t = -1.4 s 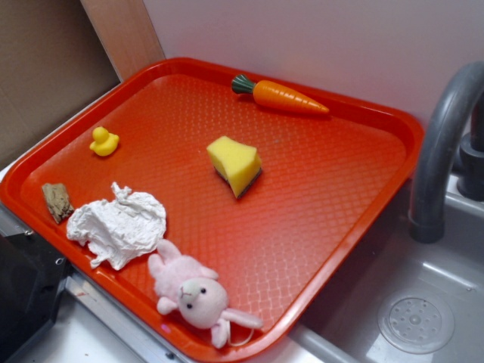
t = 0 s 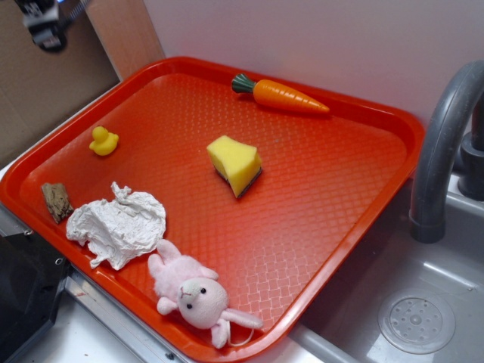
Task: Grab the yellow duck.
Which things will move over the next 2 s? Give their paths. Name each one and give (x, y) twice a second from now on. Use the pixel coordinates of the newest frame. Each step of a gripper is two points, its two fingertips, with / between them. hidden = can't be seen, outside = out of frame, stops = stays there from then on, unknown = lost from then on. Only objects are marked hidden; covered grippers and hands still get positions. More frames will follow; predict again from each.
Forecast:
yellow rubber duck: (104, 142) (104, 142) (104, 142) (102, 139) (92, 124)
robot's right gripper: outside/(69, 32) (99, 63)/(91, 94) (99, 105)/(85, 134) (119, 123)/(111, 153) (119, 125)/(119, 142)

